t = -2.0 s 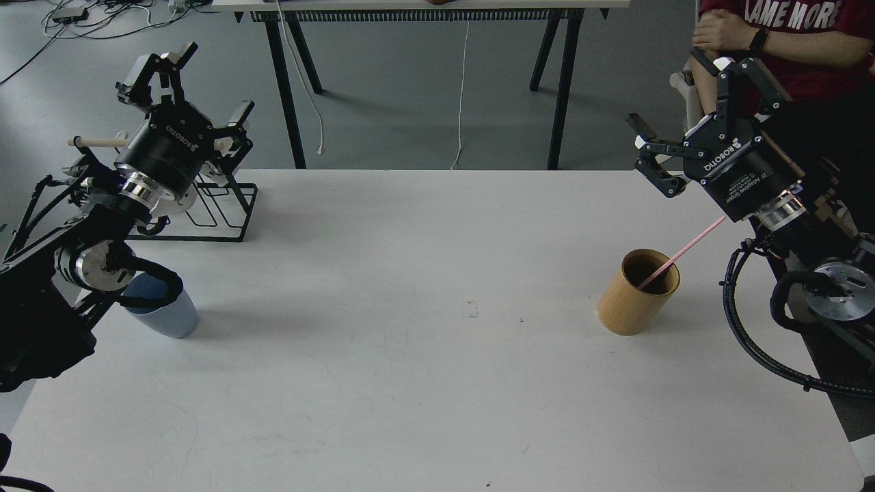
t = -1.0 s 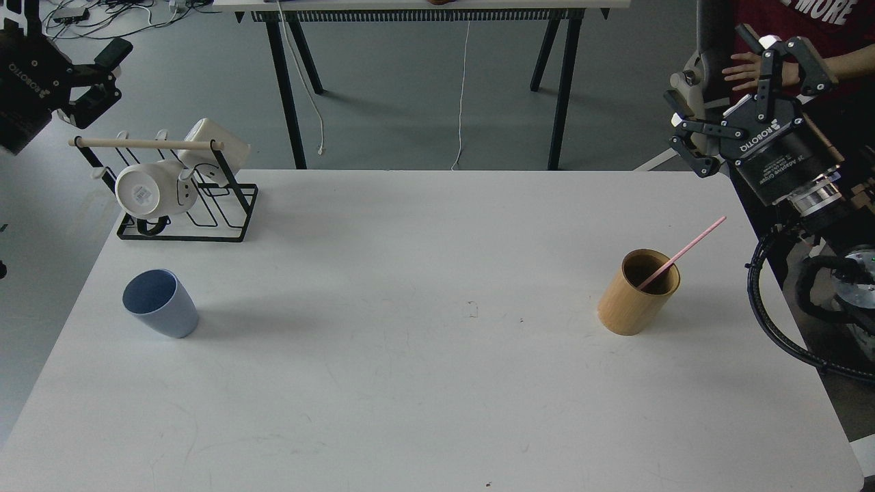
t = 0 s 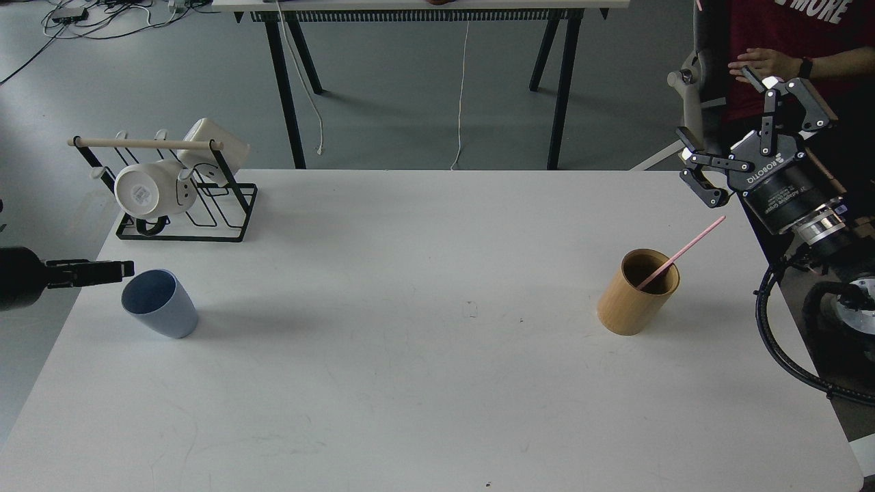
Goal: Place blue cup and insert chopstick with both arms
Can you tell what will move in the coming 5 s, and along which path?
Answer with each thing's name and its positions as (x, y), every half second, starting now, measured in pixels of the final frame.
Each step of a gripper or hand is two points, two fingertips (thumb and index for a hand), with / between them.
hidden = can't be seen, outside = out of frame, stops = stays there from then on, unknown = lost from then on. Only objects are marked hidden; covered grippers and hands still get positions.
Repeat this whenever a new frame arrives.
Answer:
blue cup: (161, 303) (161, 303) (161, 303) (162, 299) (181, 274) (303, 207) (384, 231) (414, 257) (429, 273) (424, 286) (418, 292)
hand on the left: outside (760, 23)/(751, 30) (761, 24)/(751, 31) outside outside outside (784, 22)/(786, 38) (763, 42)/(760, 58) (758, 52)/(752, 69) (755, 56)/(749, 73) (752, 59)/(745, 75)
hand on the right: (748, 51)/(730, 63) (764, 31)/(754, 43) (770, 22)/(763, 35) (762, 22)/(754, 41) (748, 32)/(743, 51) (745, 38)/(738, 50) (745, 24)/(731, 30) (748, 32)/(736, 41) (751, 37)/(741, 47) (750, 43)/(741, 53) (749, 46)/(740, 56)
robot's left gripper: (127, 268)/(75, 269) (145, 289)/(97, 289) (147, 285)/(115, 284) (129, 289)/(127, 289) (155, 265)/(155, 265) (286, 192)/(286, 192) (368, 220)/(368, 220) (399, 242)/(399, 242) (418, 255)/(418, 255) (409, 269)/(407, 268) (407, 274)/(403, 270)
robot's right gripper: (744, 70)/(682, 126) (747, 78)/(686, 132) (747, 89)/(688, 142) (747, 90)/(688, 143) (752, 90)/(693, 143) (768, 81)/(705, 133) (782, 67)/(715, 120) (785, 70)/(719, 122) (787, 73)/(722, 125) stops

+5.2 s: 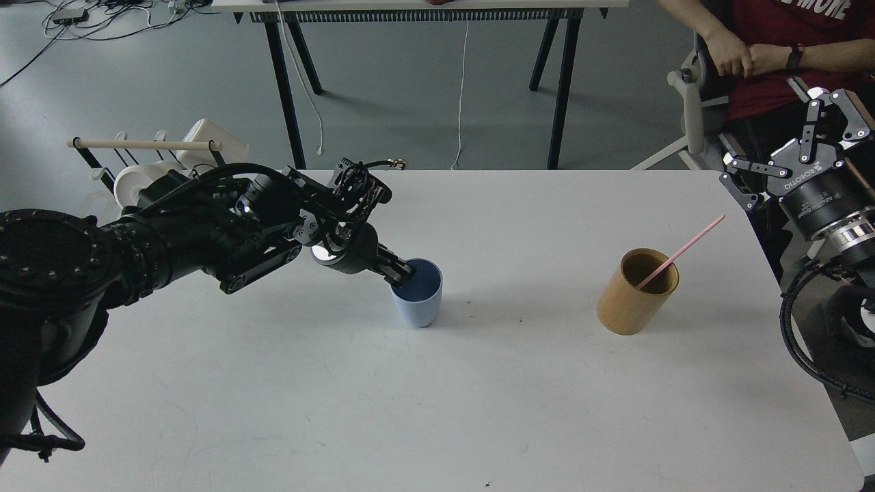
pink chopstick: (669, 262) (669, 262) (669, 262) (669, 262) (669, 262) (668, 262) (665, 261) (662, 258) (663, 251) (686, 234) (661, 174)
robot's left gripper: (409, 274)/(401, 268) (425, 256)/(387, 238) (393, 97)/(371, 130) (334, 49)/(352, 104) (338, 58)/(356, 113) (333, 76)/(350, 129) (332, 79)/(349, 132) (330, 86)/(347, 138) (332, 91)/(349, 142) stops
robot's right gripper: (789, 79)/(725, 131) (791, 78)/(726, 129) (801, 16)/(750, 77) (785, 30)/(806, 54) (748, 164)/(777, 179) (672, 229)/(690, 238) (664, 242)/(676, 248) (670, 243)/(673, 244) (671, 236)/(674, 237) (699, 217)/(701, 218) (756, 161)/(757, 161)

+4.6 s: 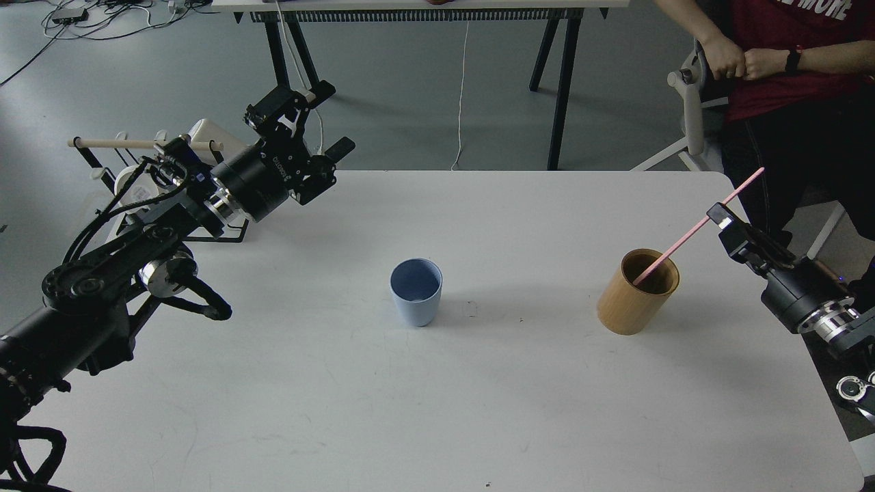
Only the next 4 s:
pink chopstick: (703, 223) (644, 154) (495, 130) (419, 183) (410, 219) (409, 242) (407, 255) stops
robot's left gripper: (334, 93)/(351, 144) (333, 104)/(350, 154) (315, 122)/(332, 170) (308, 132)/(325, 179) (314, 133)/(331, 181) (315, 135)/(331, 183) (314, 135)/(330, 182) (303, 123)/(324, 171) (269, 84)/(302, 134)
robot's right gripper: (710, 210)/(711, 210) (750, 115)/(751, 115) (494, 110)/(495, 110) (419, 163)/(419, 162) (404, 203)/(405, 202) (404, 219)/(409, 215) (388, 235)/(417, 213) (491, 76)/(515, 92) (636, 61)/(604, 115)

